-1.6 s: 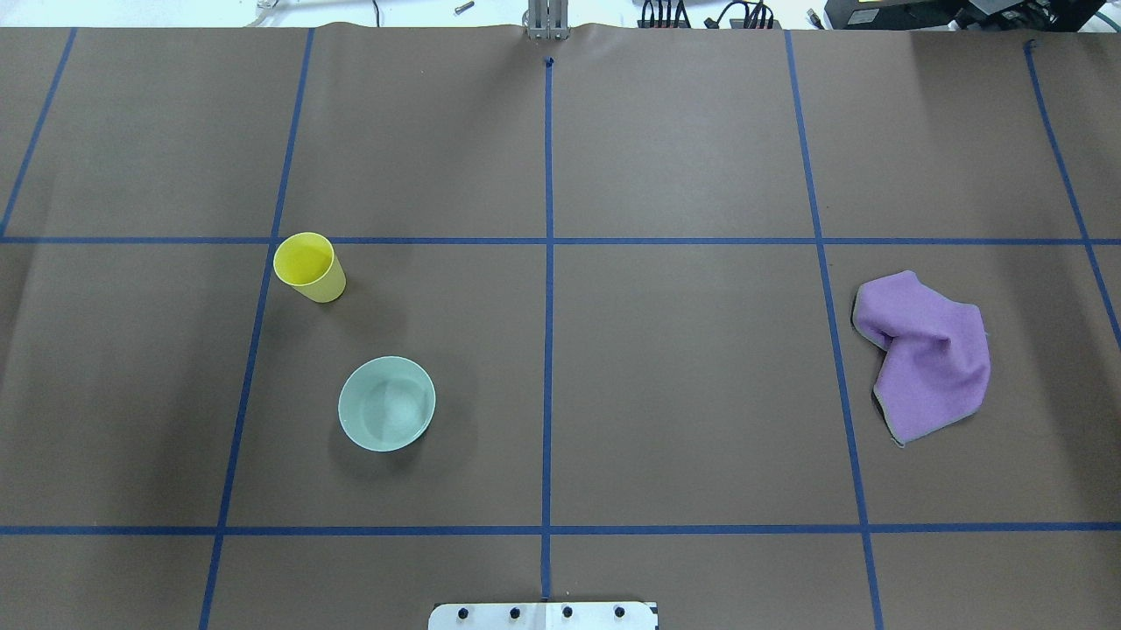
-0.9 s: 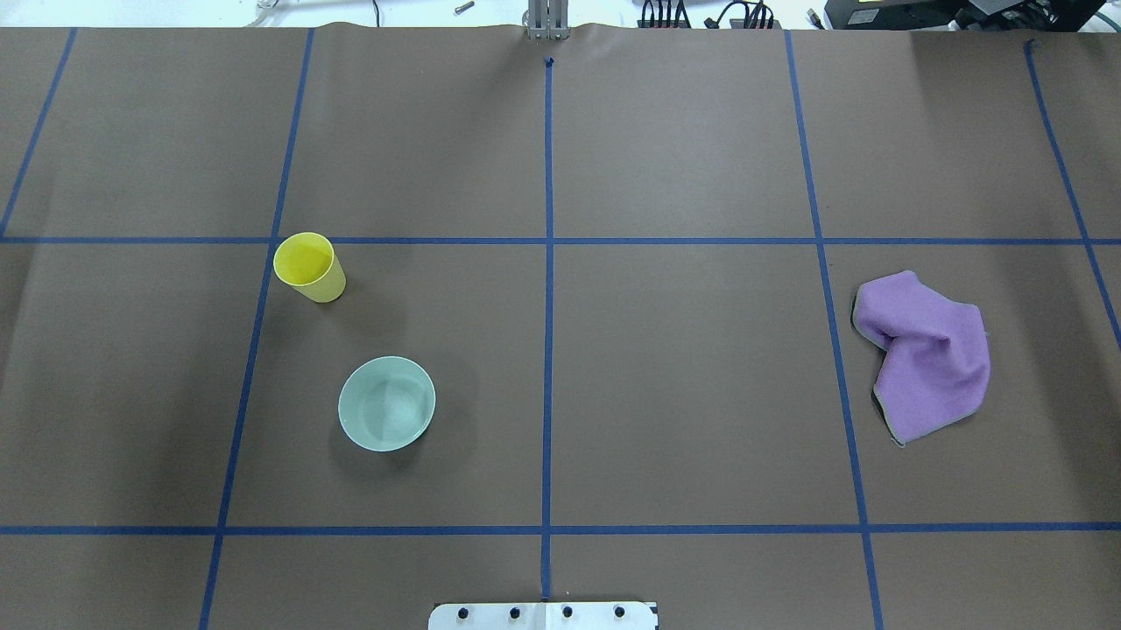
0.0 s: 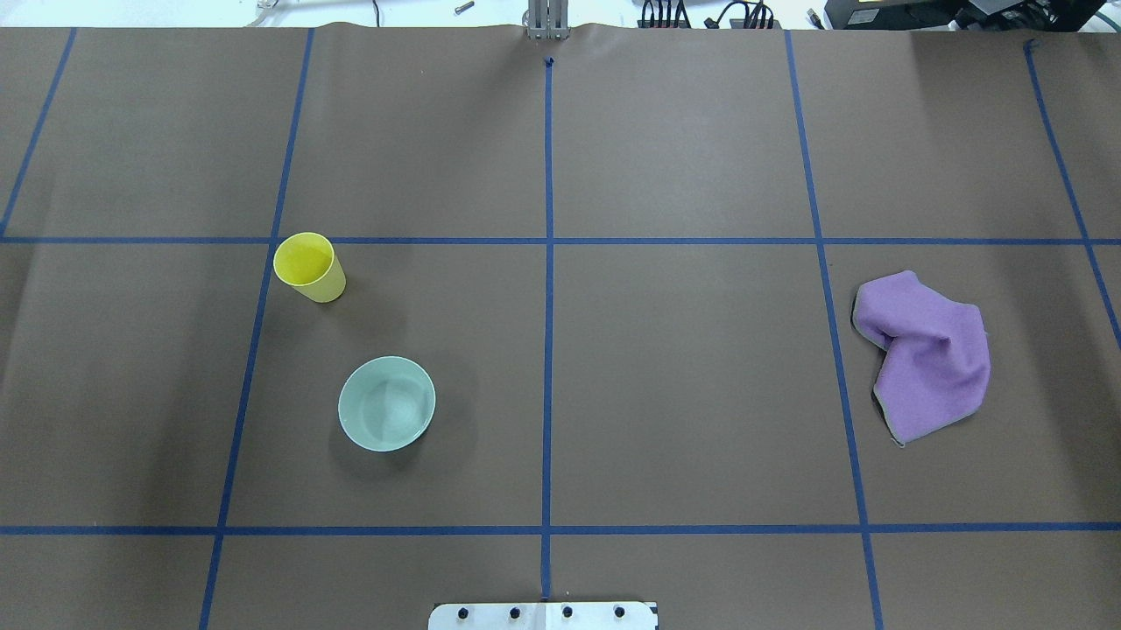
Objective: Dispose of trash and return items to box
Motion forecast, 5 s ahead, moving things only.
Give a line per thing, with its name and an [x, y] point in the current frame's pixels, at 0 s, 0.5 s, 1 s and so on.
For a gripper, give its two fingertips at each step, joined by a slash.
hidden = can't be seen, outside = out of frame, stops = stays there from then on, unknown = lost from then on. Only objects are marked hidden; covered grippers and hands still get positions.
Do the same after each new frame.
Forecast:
robot's left gripper: outside outside outside outside outside outside/[67, 197] [148, 263]/[215, 238] [219, 263]/[282, 239] [244, 279]/[301, 258] [269, 285]/[301, 274] [293, 283]/[295, 282]

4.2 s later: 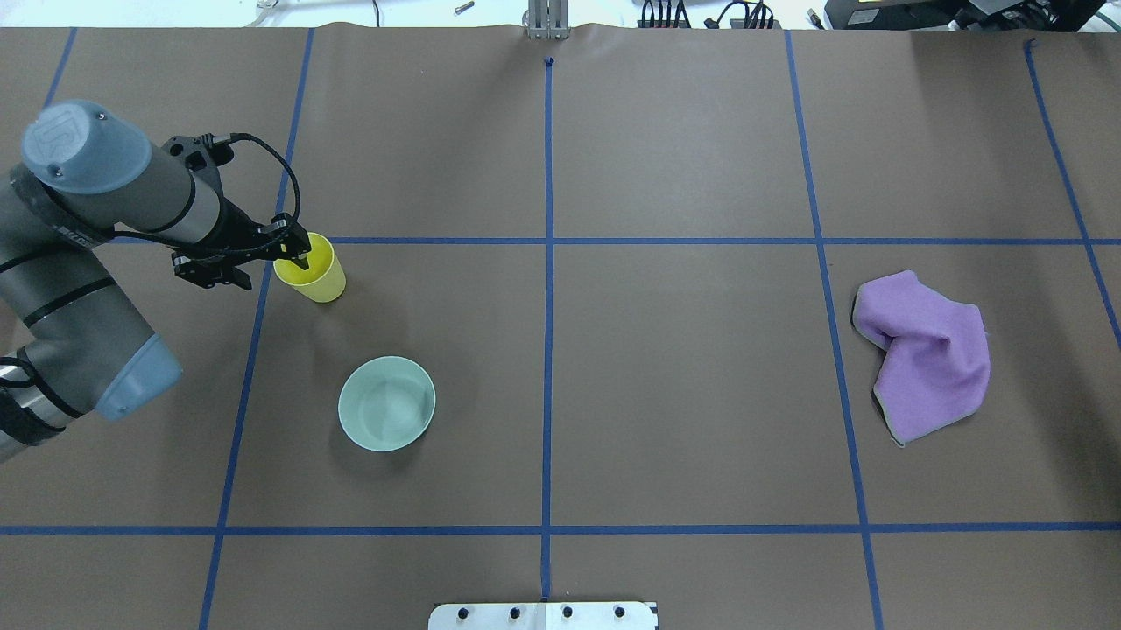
yellow cup: [310, 268] [316, 271] [318, 270] [230, 220] [127, 164] [37, 115] hidden hidden hidden hidden hidden
purple cloth: [925, 353] [925, 353] [925, 353] [925, 353] [925, 353] [925, 353] [929, 353] [932, 353] [952, 344] [983, 316] [1054, 276]
robot's left gripper: [252, 283]/[305, 264] [277, 285]/[298, 278] [292, 281]/[293, 281] [236, 228]/[237, 228] [132, 165]/[134, 164] outside outside outside outside outside outside
robot's right gripper: outside outside [1119, 256]/outside [1016, 263]/[1081, 254] [933, 287]/[989, 265] [890, 325]/[939, 297] [899, 338]/[947, 312] [928, 333]/[944, 324] [962, 319]/[963, 319] [1014, 288]/[1016, 287] [1107, 242]/[1109, 242]

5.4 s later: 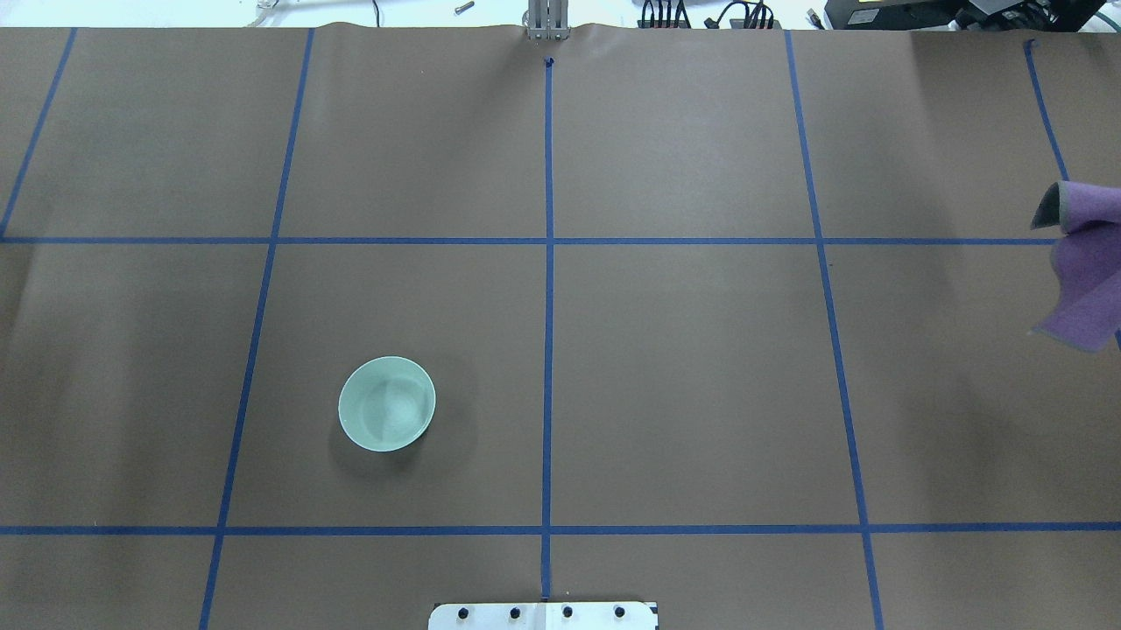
pale green bowl: [387, 404] [387, 404] [387, 404] [387, 404] [387, 404] [387, 404] [387, 404] [389, 403] [393, 402] [397, 400] [415, 398]
robot's left gripper: outside outside outside outside outside [67, 208]/[136, 177] [176, 274]/[243, 243] [237, 331]/[304, 306] [301, 407]/[367, 383] [339, 425]/[395, 404] [374, 417]/[384, 413]

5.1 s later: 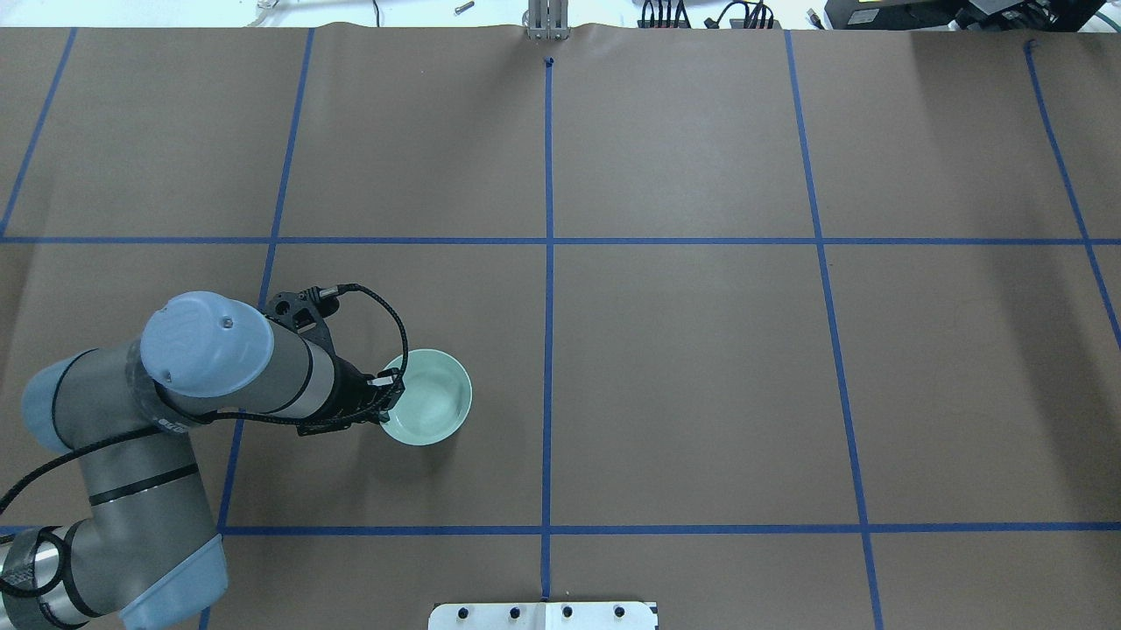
pale green bowl: [424, 397] [420, 368] [315, 258] [130, 155] hidden hidden hidden hidden hidden hidden hidden
robot's left gripper: [381, 415]/[384, 414] [381, 396]/[382, 395] [280, 287]/[282, 286] [83, 164]/[85, 164] outside outside outside outside outside outside outside

